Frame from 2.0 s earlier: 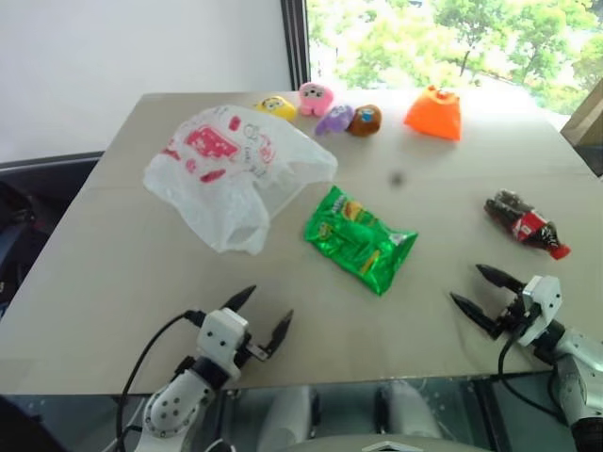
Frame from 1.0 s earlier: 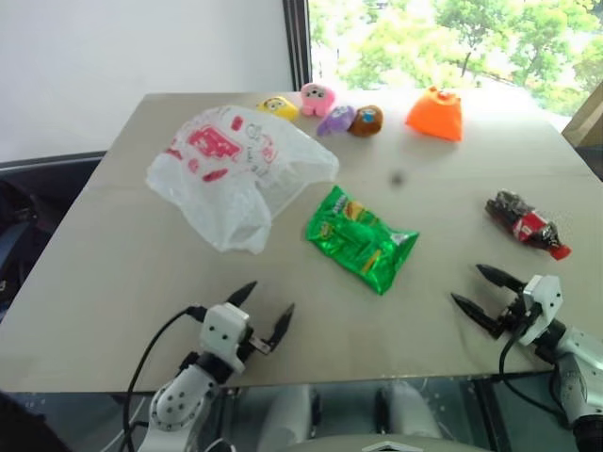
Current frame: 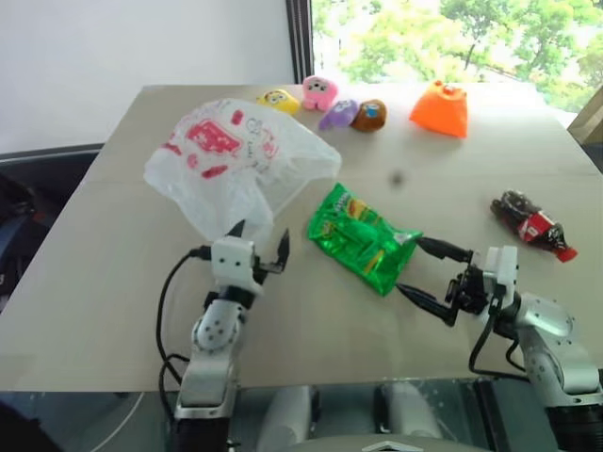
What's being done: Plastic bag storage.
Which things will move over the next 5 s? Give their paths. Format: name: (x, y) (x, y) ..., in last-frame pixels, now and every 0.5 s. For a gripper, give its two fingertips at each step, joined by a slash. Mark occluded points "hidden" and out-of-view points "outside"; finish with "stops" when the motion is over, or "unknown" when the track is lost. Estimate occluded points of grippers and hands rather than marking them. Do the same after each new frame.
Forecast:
white plastic bag with red print: (236, 167) (235, 169) (235, 169) (236, 168) (236, 171) (229, 172) (228, 173) (224, 173) (223, 173) (241, 202) (231, 202)
green snack packet: (363, 239) (360, 240) (360, 240) (360, 240) (360, 240) (342, 234) (325, 225) (319, 224) (324, 219) (329, 250) (327, 194)
left gripper: (245, 219)/(287, 229) (265, 233)/(272, 234) (263, 241)/(269, 242) (248, 236)/(294, 245) (269, 243)/(275, 244) (245, 220)/(253, 217) (252, 225)/(259, 222) (254, 227)/(262, 224) (254, 223)/(262, 220) (299, 246)/(306, 244) (312, 263)/(319, 261)
right gripper: (396, 284)/(415, 239) (396, 277)/(414, 233) (398, 269)/(416, 228) (397, 267)/(416, 227) (400, 257)/(423, 226) (368, 255)/(377, 252) (349, 232)/(360, 225) (342, 211)/(362, 190) (334, 238)/(340, 233) (334, 250)/(339, 242) (338, 202)/(342, 196)

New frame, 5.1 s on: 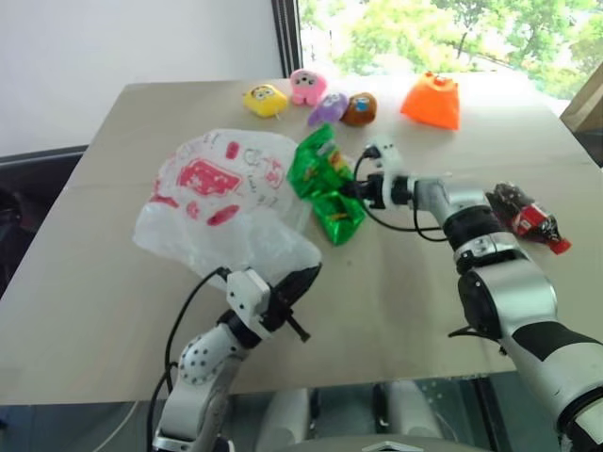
white plastic bag with red print: (229, 202) (230, 191) (226, 196) (228, 189) (227, 191) (222, 188) (224, 188) (242, 180) (320, 151) (330, 173) (318, 176)
green snack packet: (327, 183) (365, 121) (282, 126) (290, 187) (278, 182) (273, 183) (275, 182) (285, 172) (335, 136) (344, 173) (335, 174)
small cola bottle: (527, 217) (520, 214) (516, 212) (514, 212) (515, 212) (513, 211) (516, 212) (516, 212) (526, 216) stops
purple plush toy: (329, 109) (320, 110) (319, 110) (319, 110) (319, 110) (317, 110) (319, 110) (317, 110) hidden (332, 110) (333, 110)
left gripper: (315, 266)/(321, 265) (298, 236)/(303, 234) (302, 264)/(309, 262) (267, 214)/(274, 209) (264, 223)/(272, 218) (258, 219)/(267, 215) (262, 220)/(270, 217) (257, 209)/(266, 205) (245, 169)/(254, 164) (258, 190)/(266, 186) (262, 194)/(269, 190)
right gripper: (338, 192)/(343, 187) (368, 139)/(375, 136) (291, 142)/(298, 138) (296, 217)/(301, 208) (287, 221)/(301, 204) (336, 185)/(357, 150) (319, 182)/(338, 156) (347, 161)/(353, 156) (430, 135)/(435, 131) (441, 169)/(446, 166) (386, 175)/(391, 170)

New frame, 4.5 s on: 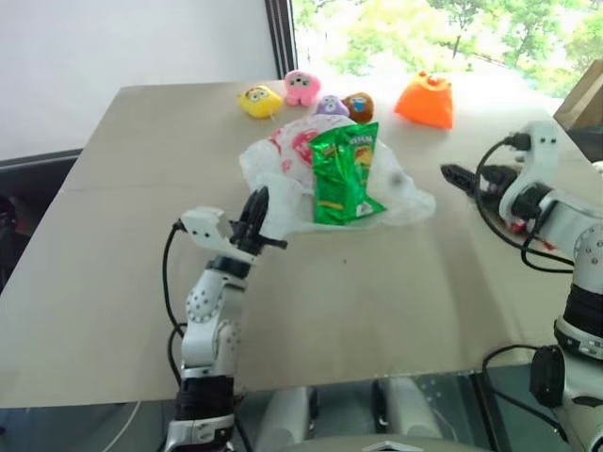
white plastic bag with red print: (330, 173) (318, 176) (306, 178) (309, 175) (314, 171) (305, 168) (303, 169) stops
green snack packet: (344, 173) (335, 174) (326, 174) (327, 161) (332, 149) (339, 164) (336, 172) (319, 188) (318, 193) (329, 203) (332, 203)
left gripper: (258, 190)/(266, 186) (262, 194)/(269, 190) (266, 197)/(273, 193) (260, 191)/(268, 186) (250, 181)/(259, 176) (244, 165)/(253, 160) (256, 167)/(265, 161) (257, 167)/(266, 162) (263, 175)/(271, 170) (275, 199)/(283, 195) (278, 199)/(287, 195)
right gripper: (441, 169)/(446, 166) (386, 175)/(391, 170) (332, 180)/(337, 175) (342, 168)/(348, 163) (353, 158)/(358, 153) (353, 169)/(359, 163) (345, 182)/(350, 175) (323, 207)/(330, 195) (321, 237)/(332, 201) (378, 240)/(394, 205) (492, 206)/(506, 190)

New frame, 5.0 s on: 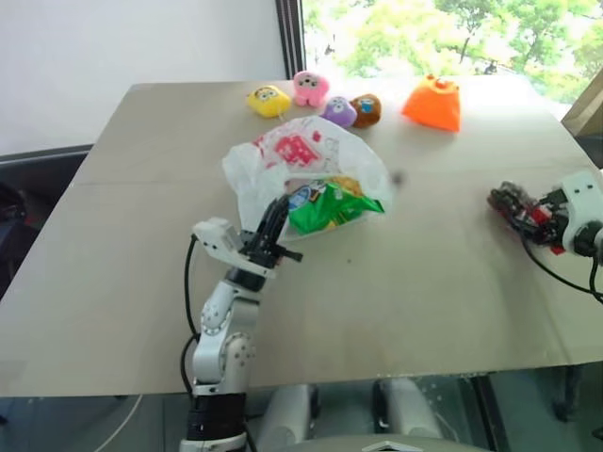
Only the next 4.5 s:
white plastic bag with red print: (304, 173) (305, 174) (306, 174) (304, 172) (299, 169) (295, 165) (306, 148) (325, 119) (345, 133) (362, 185)
green snack packet: (332, 203) (333, 203) (334, 203) (325, 196) (309, 183) (292, 170) (303, 162) (327, 154) (334, 163) (356, 168)
small cola bottle: (528, 216) (461, 218) (395, 221) (363, 214) (343, 198) (324, 182) (333, 169) (355, 154) (369, 167) (369, 221)
purple plush toy: (338, 112) (340, 112) (342, 111) (340, 111) (336, 110) (331, 109) hidden hidden hidden (366, 123)
left gripper: (278, 199)/(287, 195) (281, 200)/(290, 196) (285, 201)/(293, 197) (289, 203)/(298, 199) (294, 206)/(304, 202) (300, 209)/(309, 205) (274, 155)/(284, 150) (229, 64)/(239, 58) (221, 74)/(235, 72) (226, 224)/(260, 239)
right gripper: (492, 206)/(506, 190) (442, 225)/(454, 197) (392, 245)/(401, 205) (374, 233)/(387, 195) (372, 208)/(389, 175) (369, 184)/(391, 155) (398, 130)/(414, 111) (445, 62)/(456, 51) (473, 85)/(481, 75) (448, 258)/(465, 230)

